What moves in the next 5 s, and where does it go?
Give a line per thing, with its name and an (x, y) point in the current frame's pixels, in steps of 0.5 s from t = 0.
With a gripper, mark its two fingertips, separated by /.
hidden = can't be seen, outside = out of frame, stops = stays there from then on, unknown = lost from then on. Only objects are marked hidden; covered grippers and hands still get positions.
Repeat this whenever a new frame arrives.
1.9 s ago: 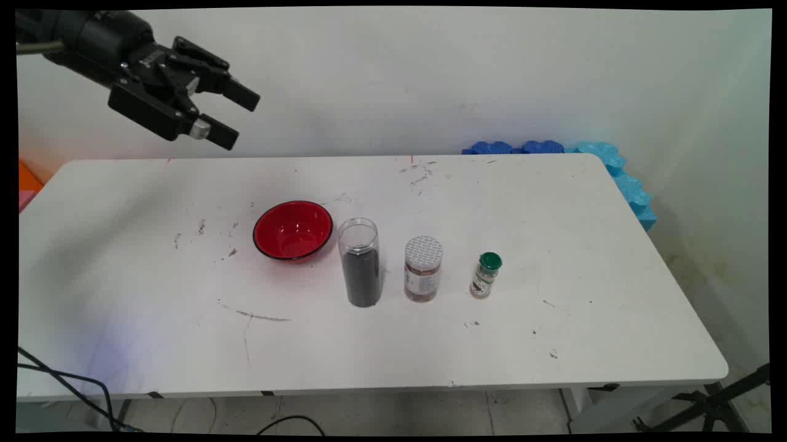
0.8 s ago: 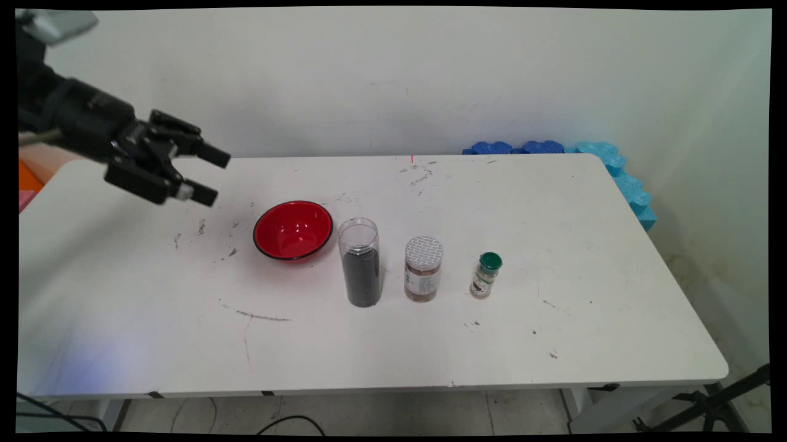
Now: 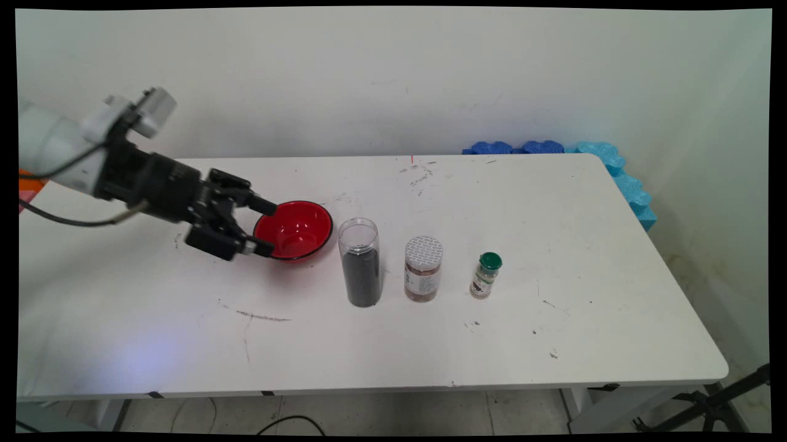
clear jar of black grains: (360, 263) (360, 263) (360, 263) (360, 263) (360, 263) (354, 256) (333, 240) (311, 225) (284, 209) (257, 203) (239, 213)
black two-finger gripper: (272, 250)/(275, 210) (311, 262)/(309, 221) (338, 265)/(333, 227) (353, 271)/(348, 233) (365, 274)/(360, 238) (363, 261)/(361, 236) (335, 243)/(340, 219) (307, 226)/(319, 202) (286, 212)/(295, 187) (264, 206)/(269, 181) (248, 209)/(251, 192)

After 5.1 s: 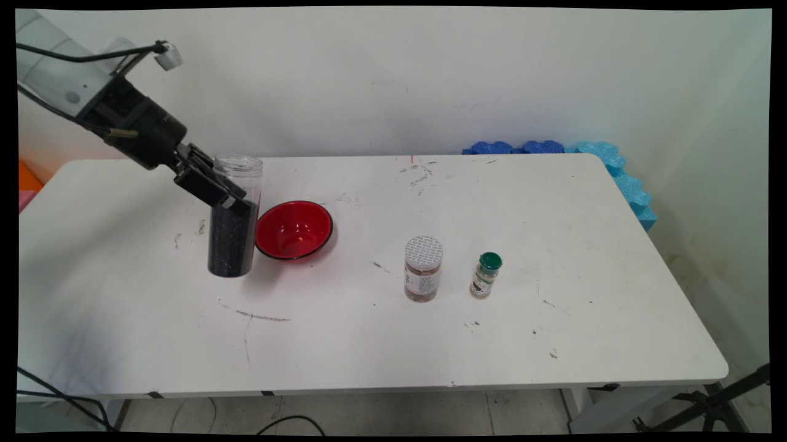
clear jar of black grains: (235, 216) (236, 230) (247, 236) (259, 237) (269, 242) (276, 245) (284, 247) (292, 245) (299, 239) (303, 235) (307, 228)
black two-finger gripper: (245, 210)/(247, 195) (252, 220)/(249, 212) (264, 223)/(249, 219) (276, 221)/(248, 224) (285, 221)/(250, 231) (290, 221)/(253, 237) (297, 221)/(260, 241) (302, 219)/(268, 241) (307, 215)/(273, 239) (311, 211)/(279, 238) (313, 207)/(285, 236)

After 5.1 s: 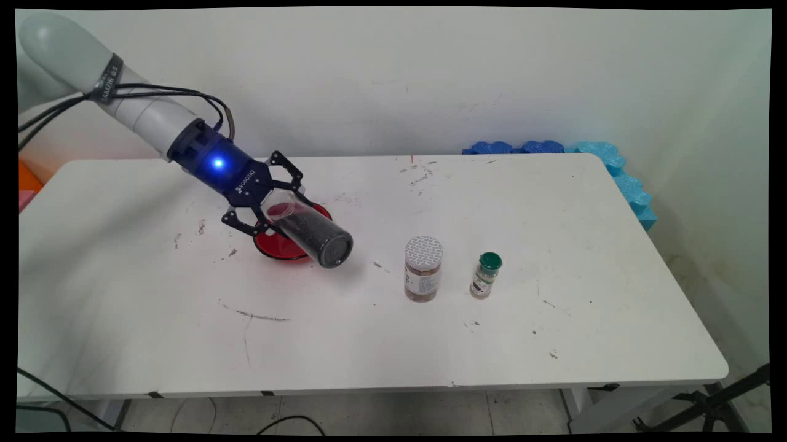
clear jar of black grains: (307, 227) (312, 221) (316, 218) (318, 214) (321, 210) (324, 205) (326, 202) (326, 202) (324, 206) (317, 213) (310, 215)
black two-finger gripper: (314, 206)/(285, 236) (315, 202)/(290, 233) (317, 198)/(296, 231) (318, 195)/(299, 229) (320, 192)/(303, 226) (322, 187)/(307, 223) (324, 185)/(310, 221) (324, 185)/(309, 221) (324, 187)/(305, 222) (321, 190)/(294, 224) (317, 189)/(286, 219)

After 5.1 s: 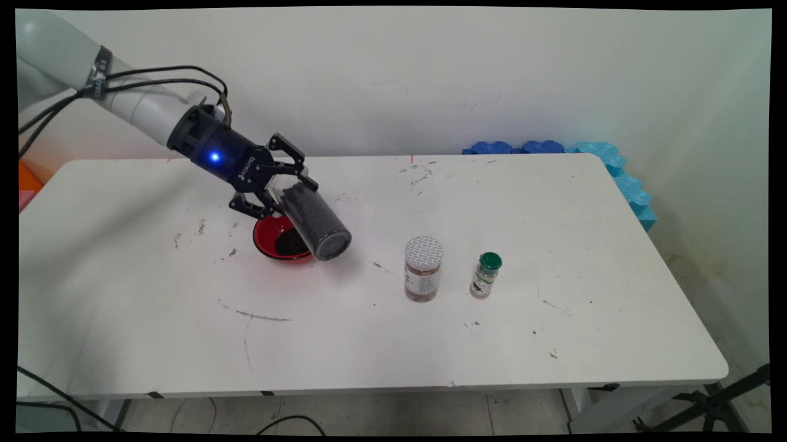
clear jar of black grains: (309, 215) (306, 209) (301, 201) (299, 192) (299, 183) (303, 183) (305, 185) (307, 188) (311, 200) (318, 222) (328, 240)
black two-finger gripper: (316, 188)/(284, 216) (315, 181)/(282, 203) (310, 173)/(281, 189) (309, 169)/(286, 178) (309, 166)/(293, 168) (311, 177)/(311, 165) (309, 190)/(313, 162) (311, 196)/(315, 167) (315, 207)/(320, 179) (324, 232)/(328, 203) (334, 249)/(337, 221)

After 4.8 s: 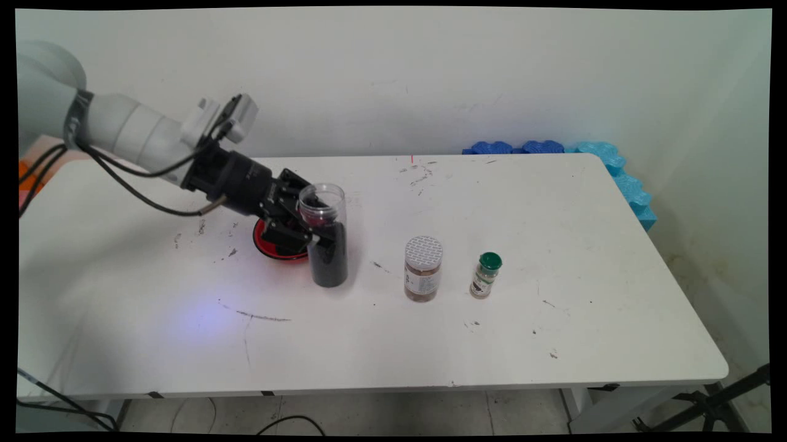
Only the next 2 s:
clear jar of black grains: (325, 235) (333, 248) (338, 258) (338, 262) (338, 265)
black two-finger gripper: (331, 244)/(334, 217) (340, 257)/(341, 228) (345, 265)/(345, 236) (346, 270)/(345, 240) (346, 273)/(344, 243)

